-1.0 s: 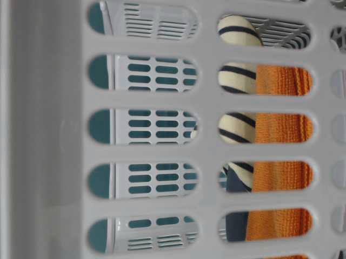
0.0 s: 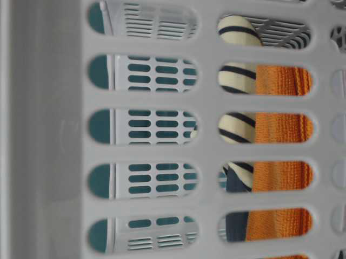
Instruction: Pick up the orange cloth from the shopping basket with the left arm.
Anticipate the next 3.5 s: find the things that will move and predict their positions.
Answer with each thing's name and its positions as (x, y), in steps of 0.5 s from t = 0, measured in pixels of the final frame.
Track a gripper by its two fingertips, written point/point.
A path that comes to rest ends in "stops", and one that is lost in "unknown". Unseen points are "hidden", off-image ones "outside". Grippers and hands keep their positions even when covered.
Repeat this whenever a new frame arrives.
orange cloth: (281, 161) (281, 161) (281, 161) (283, 160) (220, 150) (114, 135) hidden hidden
black gripper: outside (137, 177)/(136, 186) (218, 167)/(216, 174) (285, 168)/(284, 177) (241, 162)/(240, 171) (122, 153)/(121, 160) outside outside

